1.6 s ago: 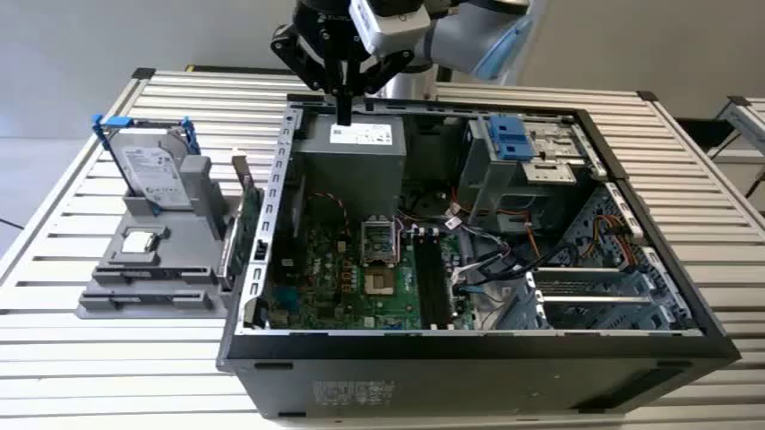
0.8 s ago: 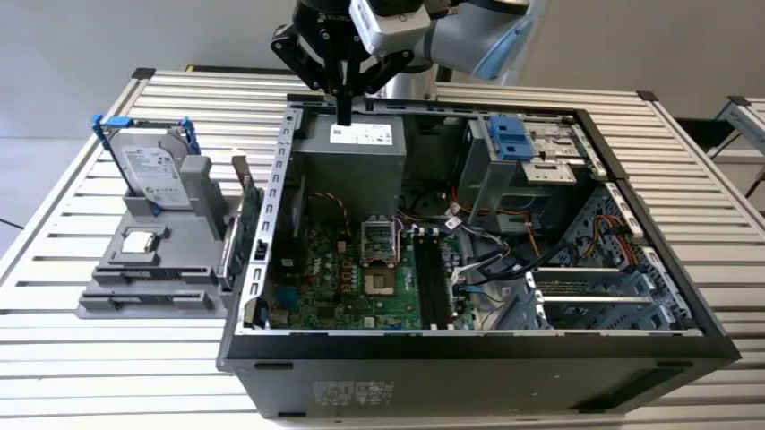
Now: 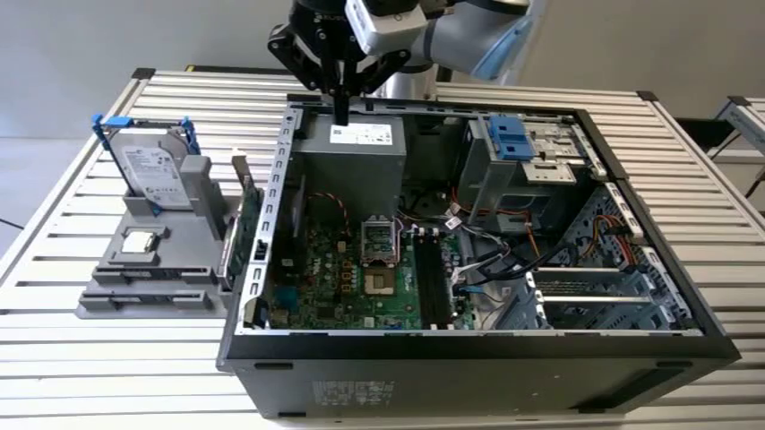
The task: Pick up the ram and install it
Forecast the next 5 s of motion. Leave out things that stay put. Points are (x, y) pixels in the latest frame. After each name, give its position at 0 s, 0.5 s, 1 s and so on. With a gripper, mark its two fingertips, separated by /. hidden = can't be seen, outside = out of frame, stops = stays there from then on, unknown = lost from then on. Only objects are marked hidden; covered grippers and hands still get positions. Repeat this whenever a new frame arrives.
gripper: (343, 120)/(343, 120) (337, 120)/(337, 120) (330, 120)/(330, 120) (323, 120)/(323, 120) (317, 120)/(317, 120) (311, 120)/(311, 120) (307, 119)/(307, 119) (304, 119)/(304, 119) (300, 118)/(300, 118) (296, 118)/(296, 118) (290, 118)/(290, 118)

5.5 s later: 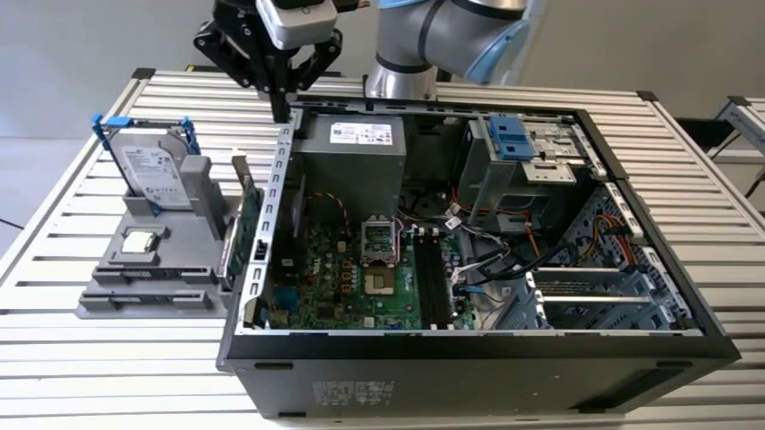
gripper: (284, 118)/(284, 118) (277, 118)/(277, 118) (270, 117)/(270, 117) (262, 117)/(262, 117) (255, 117)/(255, 117) (248, 117)/(248, 117) (240, 117)/(240, 117) (233, 117)/(233, 117) (227, 116)/(227, 116) (219, 116)/(219, 116) (210, 116)/(210, 116)

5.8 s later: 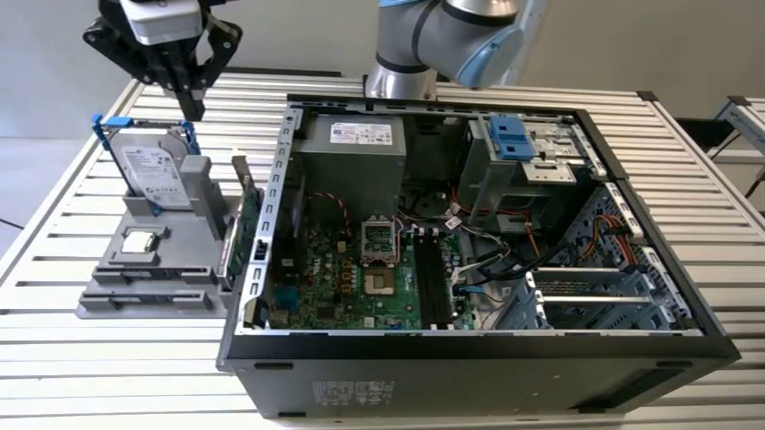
gripper: (197, 116)/(197, 116) (188, 115)/(188, 115) (179, 115)/(179, 115) (170, 115)/(170, 115) (161, 115)/(161, 115) (152, 115)/(152, 115) (144, 114)/(144, 114) (135, 114)/(135, 114) (128, 114)/(128, 114) stops

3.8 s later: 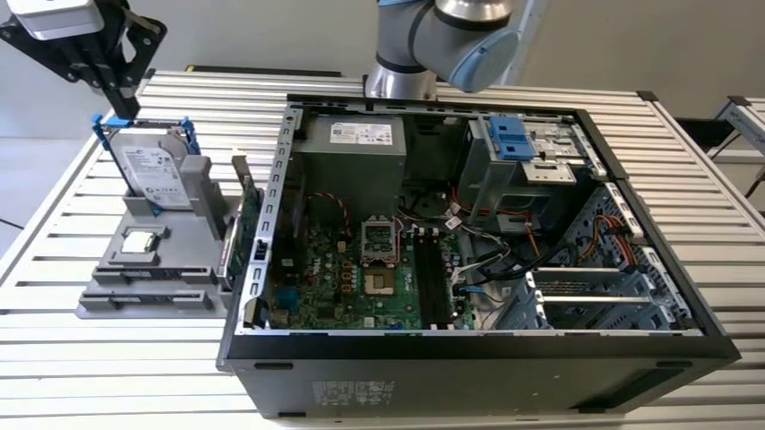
gripper: (131, 114)/(131, 114) (124, 114)/(124, 114) (123, 114)/(123, 114) (122, 114)/(122, 114) (121, 116)/(121, 116) (118, 120)/(118, 120) (115, 124)/(115, 124) (112, 129)/(112, 129) (109, 134)/(109, 134) (105, 140)/(105, 140) (101, 146)/(101, 146)

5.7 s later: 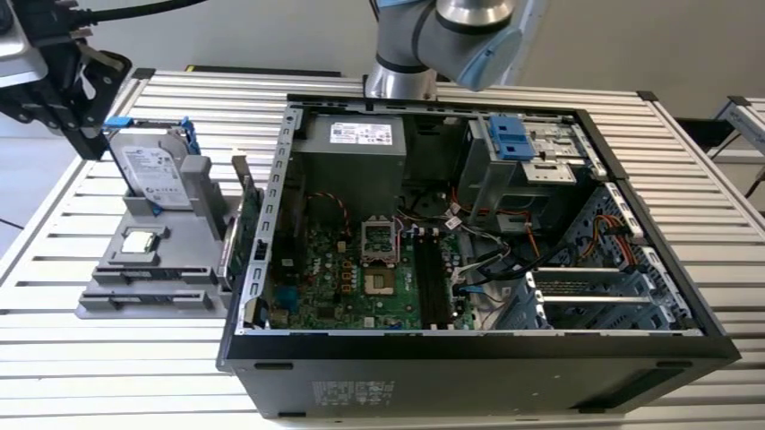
gripper: (96, 154)/(96, 154) (92, 160)/(92, 160) (88, 166)/(88, 166) (84, 169)/(84, 169) (81, 171)/(81, 171) stops

